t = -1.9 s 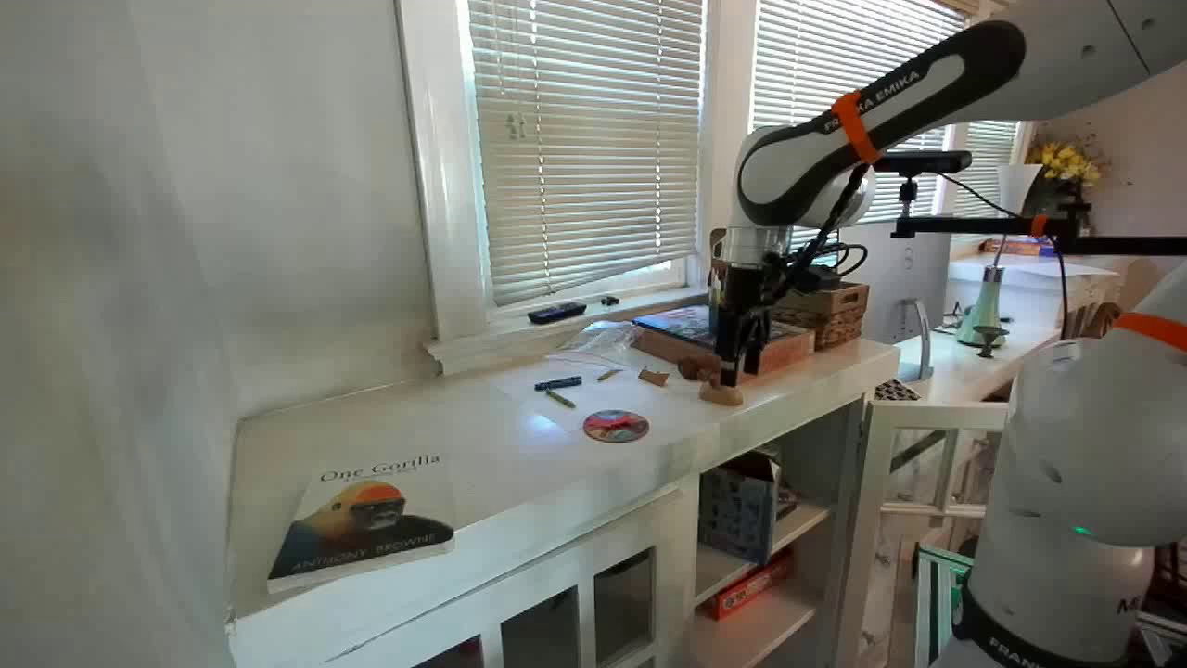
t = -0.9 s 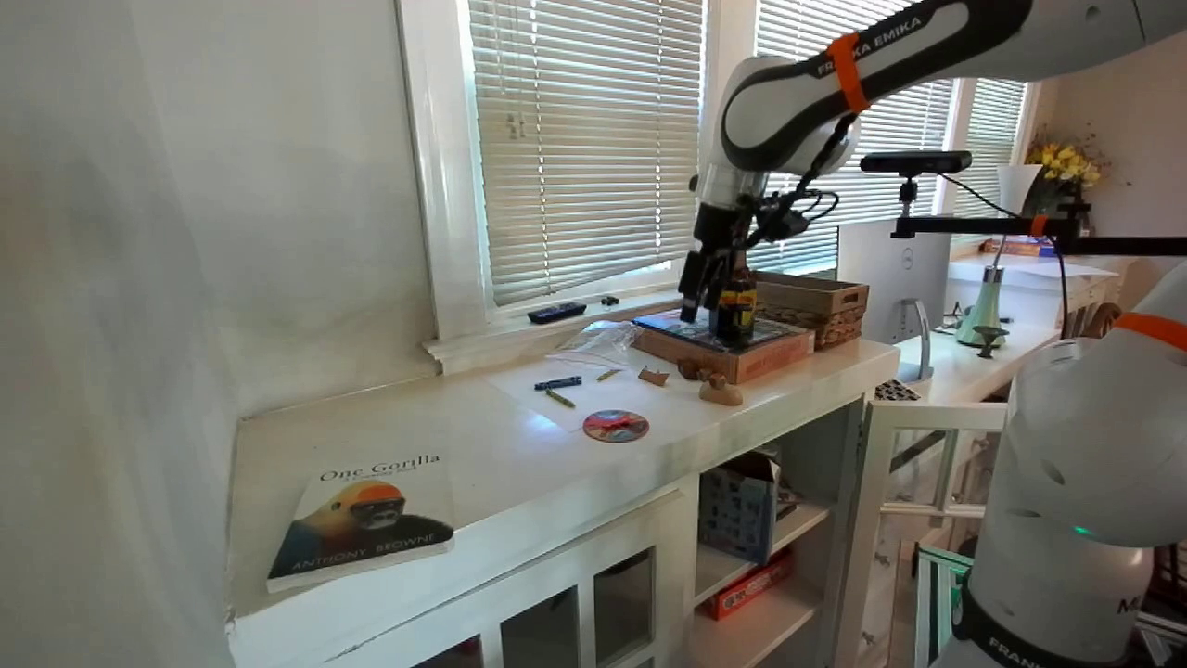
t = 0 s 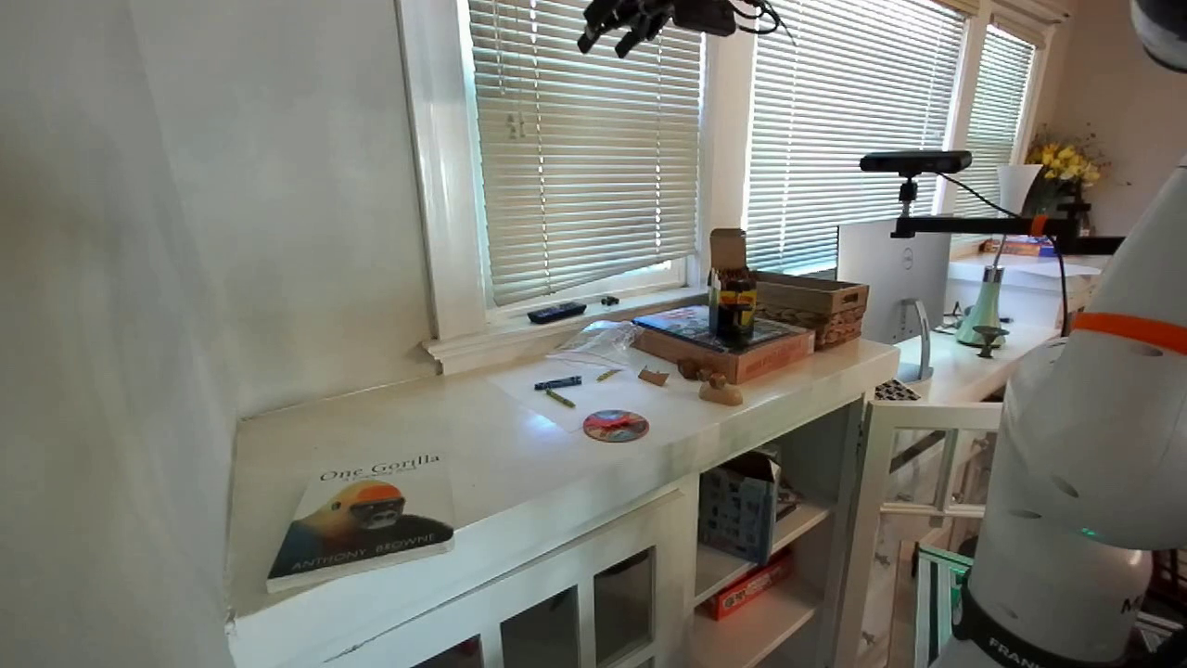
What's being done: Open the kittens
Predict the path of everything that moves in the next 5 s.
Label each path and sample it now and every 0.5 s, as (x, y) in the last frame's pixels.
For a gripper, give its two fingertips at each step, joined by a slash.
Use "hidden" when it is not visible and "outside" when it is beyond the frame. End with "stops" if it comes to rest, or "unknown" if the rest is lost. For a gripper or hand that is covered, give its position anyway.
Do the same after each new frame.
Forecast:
gripper: (618, 53)/(583, 50) (603, 38)/(567, 33) (603, 38)/(567, 33) (595, 52)/(559, 50) (575, 65)/(539, 64) (553, 77)/(538, 77) (541, 78)/(540, 78) (548, 79)/(528, 79) (545, 82)/(526, 82) (535, 84)/(531, 84) (533, 85)/(532, 85)

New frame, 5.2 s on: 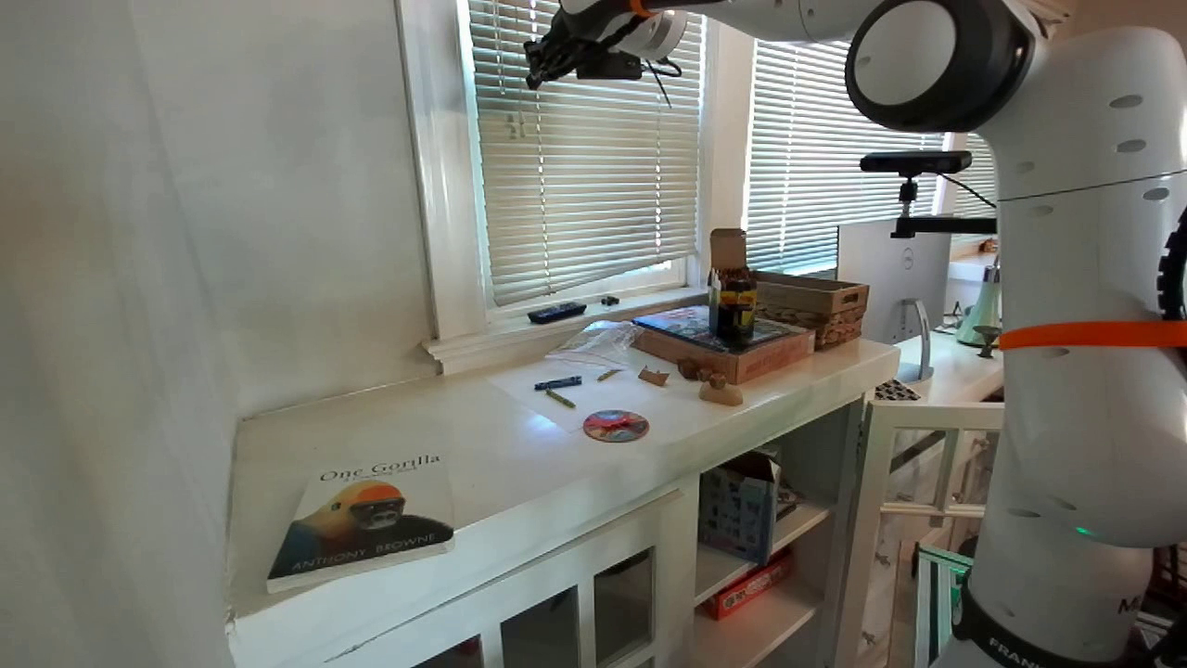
white blind pull cord: (510, 74) (510, 74) (510, 74) (510, 74) (510, 74) (510, 74) (510, 74) (510, 74) (510, 76) (513, 84) (522, 95)
gripper: (532, 85)/(532, 85) (530, 81)/(530, 81) (530, 81)/(530, 81) (530, 81)/(530, 81) (536, 80)/(518, 80) (544, 83)/(508, 83) (532, 89)/(507, 90) (518, 92)/(515, 92) (515, 95)/(514, 95) (518, 107)/(517, 107) (527, 135)/(527, 135)

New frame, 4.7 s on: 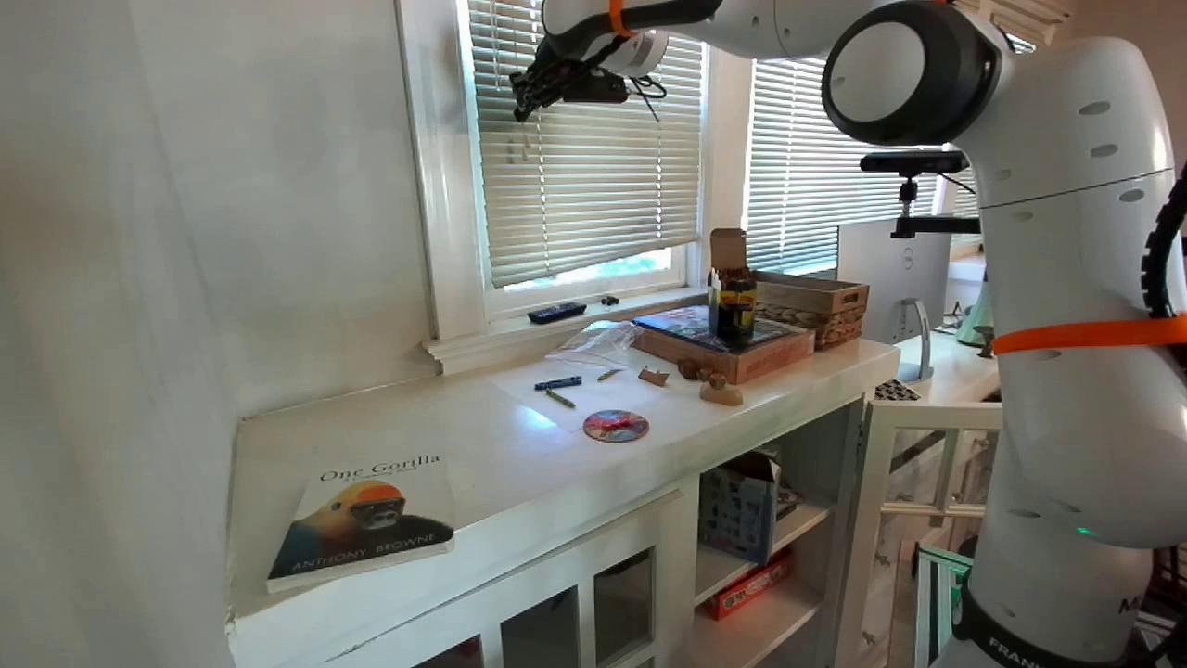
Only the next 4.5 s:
white slatted window blind: (588, 132) (587, 119) (586, 104) (586, 86) (586, 71) (586, 64) (586, 58) stops
white blind pull cord: (516, 89) (528, 101) (540, 116) (548, 137) (555, 154) (557, 159) (559, 164) (558, 167) (550, 167) (542, 167)
gripper: (521, 118)/(520, 118) (535, 148)/(534, 148) (549, 182)/(548, 182) (558, 223)/(558, 223) (577, 267)/(576, 267) (592, 292)/(591, 292) (601, 303)/(596, 305) (607, 278)/(580, 287) (619, 225)/(576, 231) (644, 190)/(597, 194)

